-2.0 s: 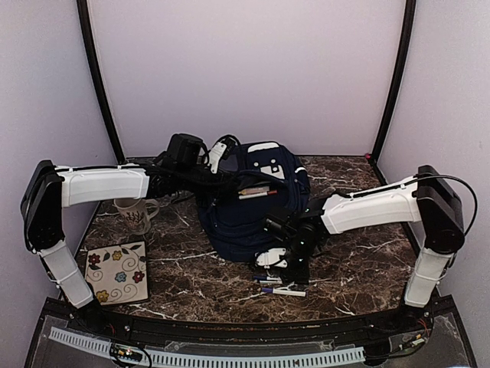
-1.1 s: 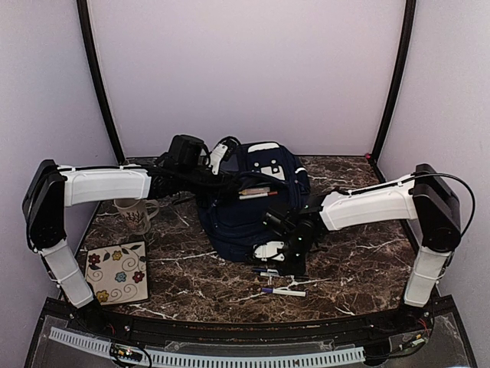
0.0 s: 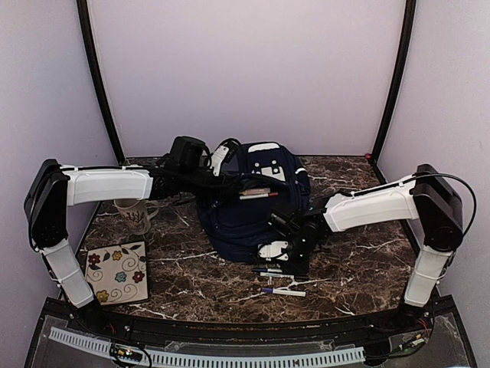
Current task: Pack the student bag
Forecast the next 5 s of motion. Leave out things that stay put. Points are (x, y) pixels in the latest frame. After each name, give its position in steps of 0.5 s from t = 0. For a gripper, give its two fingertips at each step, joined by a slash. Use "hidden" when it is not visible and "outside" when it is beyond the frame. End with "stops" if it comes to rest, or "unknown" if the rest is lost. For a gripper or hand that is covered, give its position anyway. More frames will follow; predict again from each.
white marker with blue cap: (276, 271) (274, 262) (269, 241) hidden hidden hidden hidden (258, 195) stops
white marker with black cap: (284, 275) (284, 275) (284, 275) (284, 275) (284, 275) (284, 275) (284, 275) (284, 275) (284, 275) (282, 271) (279, 265)
robot's right gripper: (286, 273)/(286, 265) (286, 269)/(286, 265) (282, 234)/(283, 231) (267, 205)/(267, 202) (267, 198)/(266, 194) (270, 200)/(270, 191) (276, 212)/(276, 202) (293, 270)/(292, 260) (289, 281)/(288, 273) (285, 275)/(284, 267) (277, 263)/(277, 259)

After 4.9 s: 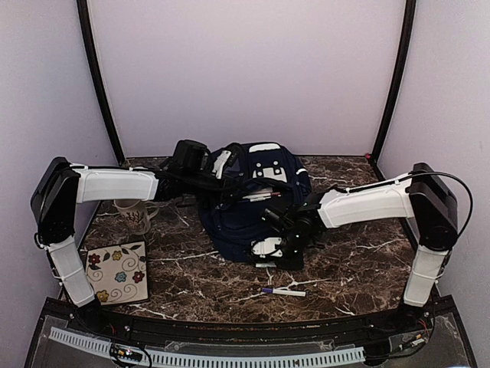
navy blue backpack: (253, 202) (253, 202) (253, 202) (253, 202) (253, 202) (255, 204) (259, 209) stops
white marker with blue cap: (258, 195) hidden hidden hidden hidden hidden hidden hidden (262, 209) stops
white marker with black cap: (279, 265) hidden hidden hidden hidden hidden hidden hidden hidden (267, 216) (267, 216)
robot's right gripper: (279, 267)/(279, 263) (273, 229)/(273, 225) (265, 207)/(265, 203) (261, 211)/(261, 208) (262, 201)/(262, 196) (265, 206)/(265, 197) (272, 220)/(271, 210) (263, 230)/(263, 224) (271, 249)/(270, 239) (283, 286)/(280, 274) (286, 298)/(283, 287)

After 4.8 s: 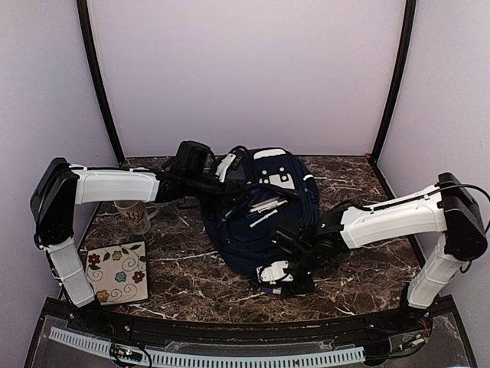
white marker with purple cap: (284, 292) (283, 289) (283, 288) (277, 282) hidden hidden hidden hidden hidden (268, 215) hidden
robot's left gripper: (250, 196)/(251, 197) (250, 196)/(251, 197) (250, 196)/(251, 197) (250, 196)/(251, 197) (250, 196)/(251, 196) (250, 196)/(251, 196) (250, 196)/(251, 196) (250, 196)/(251, 196) (251, 197)/(252, 198) (258, 214)/(263, 219) (217, 212)/(230, 226)
robot's right gripper: (283, 297)/(280, 285) (287, 291)/(285, 282) (285, 289)/(284, 282) (280, 284)/(279, 281) (266, 227)/(266, 223) (270, 224)/(270, 220) (267, 217)/(266, 214) (268, 216)/(267, 207) (279, 229)/(278, 217) (325, 195)/(330, 182) (279, 197)/(282, 189)

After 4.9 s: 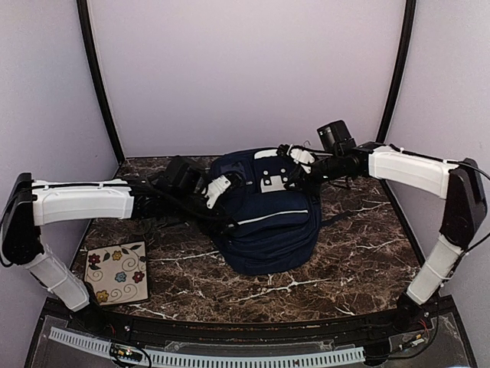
robot's left gripper: (225, 213)/(238, 228) (207, 226)/(219, 237) (214, 227)/(223, 237) (219, 231)/(221, 233) (217, 228)/(218, 229) (229, 251)/(229, 252) (242, 258)/(243, 259) (263, 258)/(264, 259) (286, 254)/(290, 263) (262, 227)/(266, 248) (271, 241)/(269, 258)
robot's right gripper: (286, 187)/(289, 179) (274, 211)/(277, 203) (274, 214)/(277, 206) (274, 215)/(277, 207) (273, 217)/(276, 209) (273, 221)/(275, 214) (273, 222)/(276, 215) (273, 219)/(276, 213) (304, 209)/(308, 200) (321, 228)/(326, 219) (325, 228)/(330, 218)

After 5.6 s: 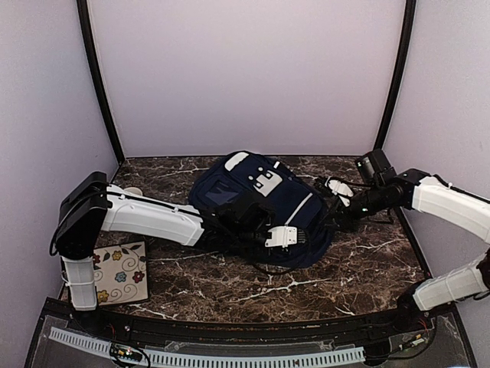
navy blue backpack: (260, 211) (262, 209) (264, 207) (264, 207) (264, 207) (265, 214) (258, 221) (253, 225) (253, 225) (250, 227) (247, 228)
robot's left gripper: (280, 234)/(280, 238) (294, 223)/(295, 226) (298, 220)/(300, 223) (298, 220)/(300, 223) (298, 223)/(300, 226) (285, 234)/(287, 237) (252, 239)/(253, 242) (242, 239)/(252, 258) (266, 238)/(272, 250) (262, 247)/(263, 249) (233, 243)/(238, 255)
robot's right gripper: (322, 225)/(326, 216) (317, 232)/(322, 224) (311, 231)/(317, 223) (315, 225)/(318, 223) (321, 224)/(322, 223) (326, 223)/(326, 222) (311, 236)/(311, 235) (295, 244)/(295, 243) (297, 243)/(297, 242) (307, 239)/(307, 239) (300, 246)/(300, 245)

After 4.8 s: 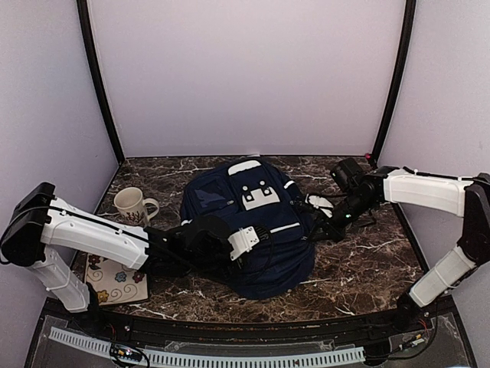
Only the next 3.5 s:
navy blue backpack: (248, 228) (246, 229) (244, 231) (243, 232) (242, 232) (248, 238) (251, 242) (253, 244)
robot's left gripper: (250, 248)/(251, 251) (236, 241)/(244, 259) (265, 246)/(268, 254) (266, 250)/(267, 252) (265, 254)/(265, 256) (273, 271)/(273, 273) (262, 273)/(261, 281) (249, 223)/(254, 252)
robot's right gripper: (311, 238)/(311, 238) (291, 248)/(292, 248) (294, 250)/(294, 249) (306, 240)/(306, 239) (299, 235)/(300, 234) (310, 210)/(315, 201) (315, 201)/(322, 192) (331, 140)/(349, 129)

